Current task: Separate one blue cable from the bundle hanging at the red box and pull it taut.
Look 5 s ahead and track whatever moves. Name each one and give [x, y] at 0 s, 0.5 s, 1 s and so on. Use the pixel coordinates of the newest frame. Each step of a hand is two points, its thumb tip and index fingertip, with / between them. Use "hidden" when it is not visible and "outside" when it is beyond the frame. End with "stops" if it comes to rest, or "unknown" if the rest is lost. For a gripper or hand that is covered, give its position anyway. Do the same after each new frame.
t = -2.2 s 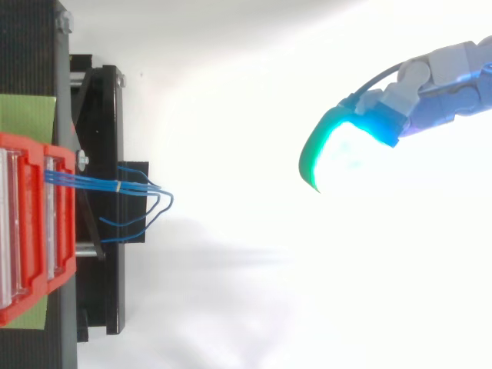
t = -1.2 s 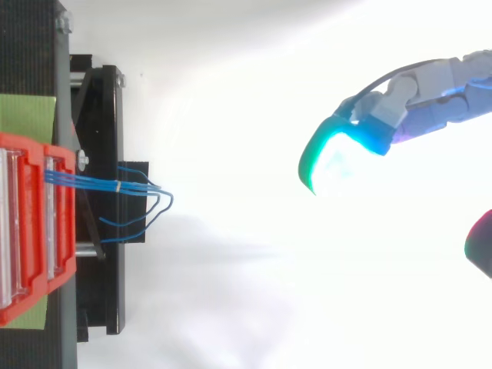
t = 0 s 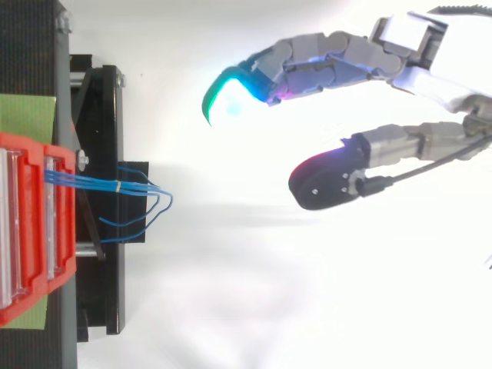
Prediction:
blue cable: [127, 185] [127, 185] [127, 185] [127, 185] [127, 185] [127, 193] [128, 207] [129, 212] [134, 219] [138, 226] [146, 232]
blue cable: [132, 193] [132, 193] [132, 193] [132, 193] [132, 193] [130, 201] [128, 214] [128, 218] [132, 223] [137, 230] [144, 235]
blue cable: [142, 194] [142, 194] [142, 194] [142, 194] [142, 194] [140, 202] [137, 217] [135, 222] [137, 230] [138, 237] [144, 241]
small yellow band: [118, 186] [118, 186] [118, 186] [118, 186] [118, 186] [114, 191] [108, 201] [108, 205] [114, 213] [118, 221] [128, 228]
five-fingered robot hand: [289, 181]/[218, 128] [258, 177]/[194, 117] [225, 181]/[167, 121] [188, 197]/[138, 149] [165, 213]/[123, 177] [164, 234]/[122, 208] [159, 251]/[114, 232] [148, 251]/[106, 241] [140, 258]/[111, 253] [137, 262]/[119, 268] [145, 262]/[132, 275]

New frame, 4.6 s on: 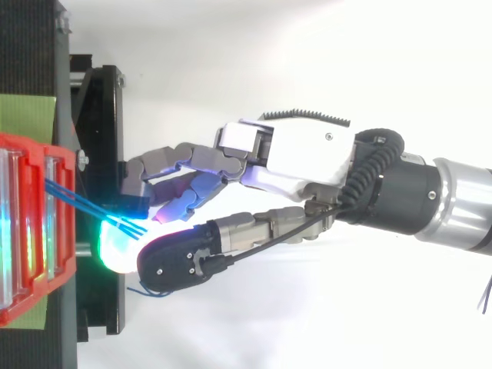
blue cable: [139, 228] [148, 233] [156, 236] [164, 234] [170, 229] [174, 226] [177, 225] [179, 222] [180, 219] [181, 212] [182, 201]
blue cable: [138, 231] [146, 237] [154, 240] [161, 238] [167, 232] [171, 229] [175, 228] [177, 224] [178, 223] [178, 215] [180, 204]
blue cable: [138, 238] [146, 242] [153, 245] [159, 244] [165, 239] [169, 237] [173, 236] [174, 232] [176, 231] [176, 224] [178, 212]
small yellow band: [118, 223] [130, 230] [141, 235] [146, 233] [153, 230] [158, 228] [162, 228] [164, 225] [166, 223] [167, 216] [168, 205]
five-fingered robot hand: [136, 263]/[120, 271] [147, 261]/[134, 276] [158, 261]/[148, 280] [166, 263]/[157, 277] [175, 263]/[165, 271] [181, 268]/[170, 269] [185, 277]/[174, 269] [185, 269]/[177, 266] [181, 259]/[177, 264] [182, 249]/[177, 256] [195, 259]/[182, 246]

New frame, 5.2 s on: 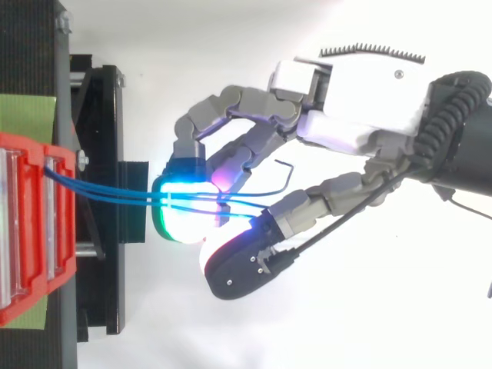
blue cable: [183, 196] [186, 184] [187, 182] stops
blue cable: [181, 199] [183, 187] [183, 185] [184, 182] [184, 183] [184, 183] [185, 184] [186, 186] [187, 188] stops
blue cable: [178, 208] [180, 196] [179, 195] [181, 195] [181, 195] [181, 196] [180, 198] [179, 200] [176, 204] [171, 207] [165, 205]
small yellow band: [169, 201] [169, 189] [167, 187] [168, 185] [169, 186] [169, 186] [171, 188] [173, 192] [173, 197] [171, 201] [161, 196]
five-fingered robot hand: [201, 264]/[184, 242] [192, 235]/[182, 231] [181, 212]/[180, 228] [183, 215]/[180, 224] [183, 214]/[181, 224] [182, 213]/[181, 223] [184, 215]/[182, 222] [188, 221]/[184, 221] [200, 235]/[186, 220] [206, 236]/[186, 219] [187, 199]/[183, 218]

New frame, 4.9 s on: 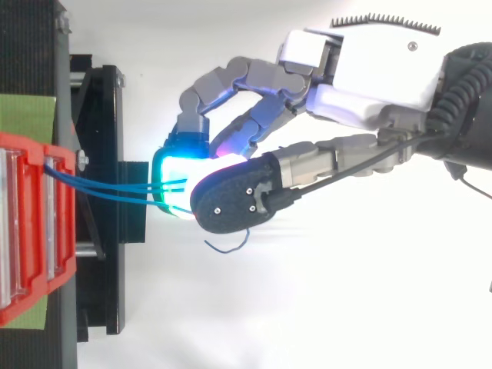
blue cable: [188, 181] [189, 182] [189, 182] [188, 182] [187, 186] [188, 188] [189, 189] [191, 191] [194, 191] stops
blue cable: [184, 190] [185, 193] [185, 195] [185, 198] [183, 208] [182, 211] [182, 211] [183, 215] [186, 213] stops
blue cable: [169, 206] [148, 199] [128, 194] [126, 193] [124, 194] [123, 195] stops
small yellow band: [166, 198] [141, 185] [123, 179] [122, 181] [121, 183] [121, 184] [120, 185] stops
five-fingered robot hand: [187, 198]/[183, 218] [188, 204]/[183, 218] [189, 208]/[183, 218] [191, 214]/[185, 219] [206, 236]/[191, 223] [198, 223]/[191, 224] [196, 220]/[192, 225] [197, 211]/[193, 228] [199, 194]/[201, 225] [201, 198]/[203, 224] [202, 202]/[205, 223]

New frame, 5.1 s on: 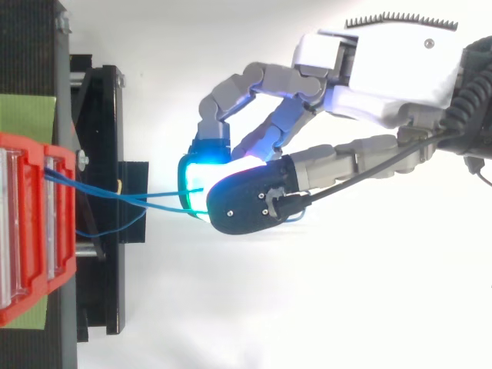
blue cable: [198, 190] [199, 190] [201, 192] [205, 192] [215, 189] [217, 170] [217, 147] [216, 138] [210, 124] stops
blue cable: [188, 211] [189, 210] [190, 211] [190, 211] [193, 206] [181, 191] [165, 173] [162, 168] [157, 160] [155, 159] [153, 159]
five-fingered robot hand: [204, 201]/[207, 222] [208, 199]/[211, 222] [210, 201]/[212, 223] [211, 201]/[213, 223] [237, 198]/[236, 212] [253, 201]/[250, 207] [264, 205]/[259, 203] [267, 184]/[254, 194] [246, 134]/[234, 166] [239, 129]/[229, 160] [237, 125]/[230, 156]

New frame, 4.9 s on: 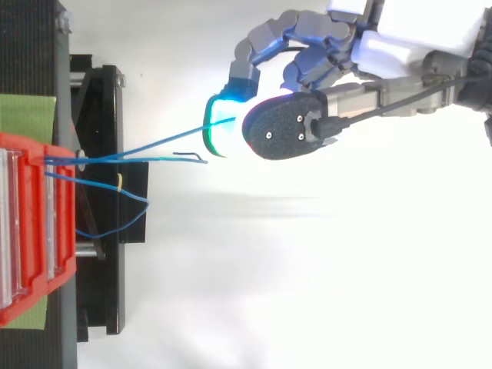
blue cable: [209, 125] [208, 123] [208, 113] [206, 111] [206, 112] [206, 114] [206, 115] stops
five-fingered robot hand: [238, 127]/[230, 158] [236, 115]/[232, 151] [238, 93]/[234, 137] [234, 88]/[230, 135] [230, 93]/[230, 136] [232, 104]/[230, 137] [233, 109]/[230, 137] [234, 112]/[231, 137] [232, 91]/[234, 137] [231, 93]/[236, 138] [236, 96]/[243, 139]

